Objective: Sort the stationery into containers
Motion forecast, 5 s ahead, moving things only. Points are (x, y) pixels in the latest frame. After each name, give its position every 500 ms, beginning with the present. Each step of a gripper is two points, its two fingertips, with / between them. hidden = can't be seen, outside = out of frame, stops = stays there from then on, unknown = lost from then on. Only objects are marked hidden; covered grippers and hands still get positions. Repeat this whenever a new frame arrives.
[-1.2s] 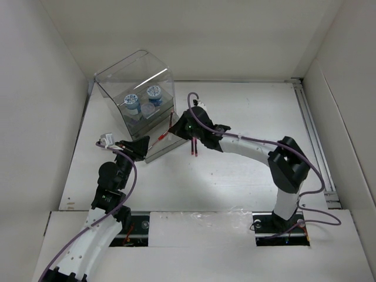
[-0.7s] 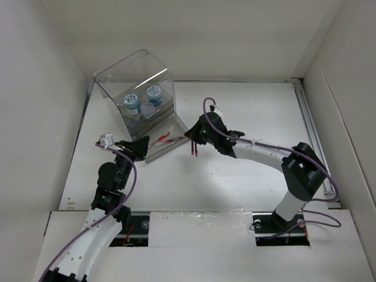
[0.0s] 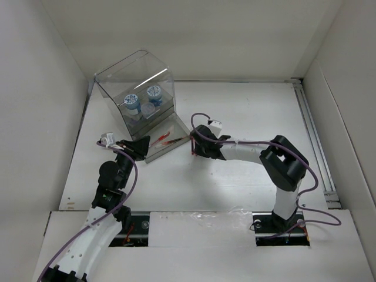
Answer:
clear organizer drawer: (162, 137) (162, 137) (162, 137) (162, 137) (162, 137) (162, 137) (162, 137) (162, 137) (162, 137) (161, 136) (156, 130)
dark red pen: (169, 142) (169, 142) (169, 142) (169, 142) (169, 142) (169, 142) (169, 142) (169, 142) (169, 142) (167, 141) (162, 135)
red pen with clear cap: (192, 143) (192, 141) (190, 131) (164, 133) (164, 135) (164, 135) (164, 135) (164, 135) (164, 135) (164, 134) (159, 129)
red and black pen: (195, 144) hidden (194, 143) (194, 143) (194, 143) hidden (177, 126) (165, 138) (157, 136) (153, 133) hidden
right gripper: (190, 136)/(194, 149) (191, 140)/(193, 146) (189, 135)/(190, 139) (168, 132)/(174, 136) (188, 145)/(194, 149) (191, 146)/(193, 149) (180, 137)/(182, 141) (160, 136)/(168, 141) (168, 147)/(172, 150) (171, 148)/(173, 150) (165, 139)/(168, 141)

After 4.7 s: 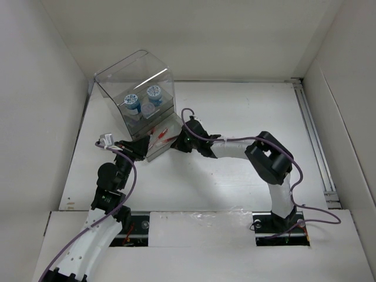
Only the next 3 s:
clear organizer drawer: (160, 136) (153, 126) (151, 123) (149, 120) stops
dark red pen: (166, 141) (160, 131) (159, 130) hidden hidden hidden hidden
red pen with clear cap: (163, 133) (157, 128) (156, 126) hidden hidden hidden hidden
orange-red clear pen: (159, 137) (154, 131) (153, 130) hidden hidden hidden hidden
left gripper: (150, 136)/(147, 150) (150, 136)/(147, 150) (150, 136)/(147, 150) (150, 136)/(147, 150) (150, 136)/(147, 150) (157, 135)/(154, 152) (160, 136)/(156, 153)
right gripper: (170, 146)/(173, 148) (162, 135)/(165, 138) (158, 134)/(160, 136) (155, 132)/(157, 135) (159, 133)/(161, 136) (172, 127)/(183, 136) (196, 135)/(210, 146)

